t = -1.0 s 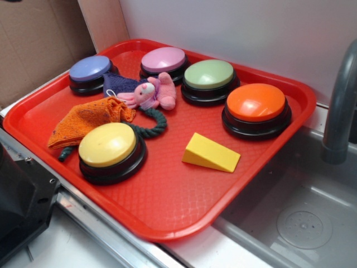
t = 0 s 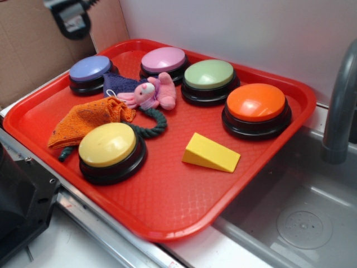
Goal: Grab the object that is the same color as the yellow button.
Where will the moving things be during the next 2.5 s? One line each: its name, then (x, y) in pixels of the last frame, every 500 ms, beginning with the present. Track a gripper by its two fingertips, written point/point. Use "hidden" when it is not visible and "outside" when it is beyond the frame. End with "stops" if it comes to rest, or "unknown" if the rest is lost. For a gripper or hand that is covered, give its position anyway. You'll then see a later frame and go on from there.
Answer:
yellow wedge block: (210, 153) (210, 153) (210, 153) (210, 153) (202, 142) (182, 114)
robot's right gripper: (71, 8)/(84, 31) (163, 64)/(150, 94) (193, 115)/(176, 147) (209, 142)/(193, 176) (215, 149)/(202, 176) (186, 126)/(181, 150)

